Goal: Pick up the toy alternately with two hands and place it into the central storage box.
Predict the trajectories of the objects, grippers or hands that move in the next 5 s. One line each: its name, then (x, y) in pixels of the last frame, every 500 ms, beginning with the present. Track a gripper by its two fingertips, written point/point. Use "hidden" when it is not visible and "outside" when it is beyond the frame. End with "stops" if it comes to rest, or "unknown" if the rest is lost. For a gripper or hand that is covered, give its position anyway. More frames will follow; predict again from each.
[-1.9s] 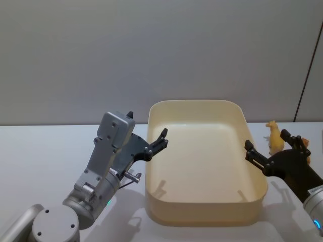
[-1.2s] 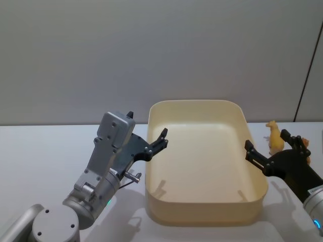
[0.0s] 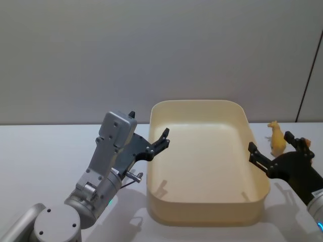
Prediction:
orange tiger toy: (302, 155) (302, 155) (302, 155) (302, 155) (302, 155) (294, 154) (311, 157) (280, 145) (248, 134) (222, 128) (217, 146)
robot's right gripper: (251, 144)/(284, 133) (278, 152)/(314, 142) (293, 160)/outside (283, 163)/(315, 155) (283, 159)/(306, 153) (289, 157)/(299, 155) (305, 161)/(314, 159) (299, 151)/(309, 148) (261, 123)/(270, 119) (211, 100)/(225, 94) (211, 102)/(238, 90)

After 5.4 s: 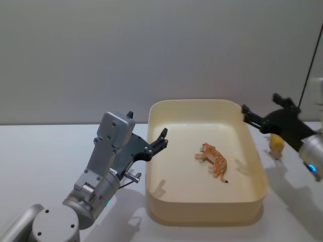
yellow animal toy: (276, 141) (276, 141) (276, 141) (276, 141) (272, 139) (272, 138) (282, 127) (272, 110) (232, 115) (227, 141) (229, 147)
robot's right gripper: (248, 106)/(278, 95) (278, 127)/(309, 118) (277, 143)/(307, 134) (263, 144)/(291, 135) (258, 142)/(277, 135) (266, 140)/(275, 137) (279, 130)/(288, 127) (267, 113)/(276, 109) (225, 108)/(234, 103) (201, 110)/(219, 99) (226, 104)/(251, 92)

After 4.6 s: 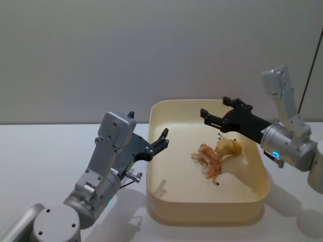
black animal toy: hidden hidden hidden hidden hidden hidden (114, 147) (114, 147) (118, 137) (121, 126) (131, 124)
robot's left gripper: (130, 115)/(162, 130) (130, 115)/(162, 130) (127, 112)/(160, 125) (118, 111)/(151, 120) (114, 122)/(145, 129) (101, 133)/(131, 136) (95, 143)/(124, 144) (96, 148)/(119, 149) (102, 150)/(112, 150) (109, 132)/(118, 133) (126, 113)/(136, 116)
robot's right gripper: (202, 109)/(223, 97) (232, 102)/(258, 91) (249, 98)/(276, 88) (254, 97)/(282, 87) stops

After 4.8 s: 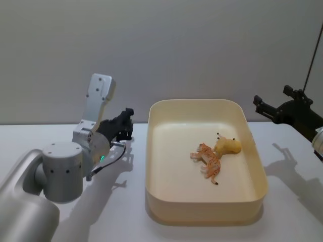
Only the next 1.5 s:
black animal toy: (123, 120) (143, 129) (163, 138) (175, 144)
robot's left gripper: (119, 120)/(128, 122) (139, 103)/(148, 108) (166, 99)/(174, 106) (174, 98)/(191, 115)

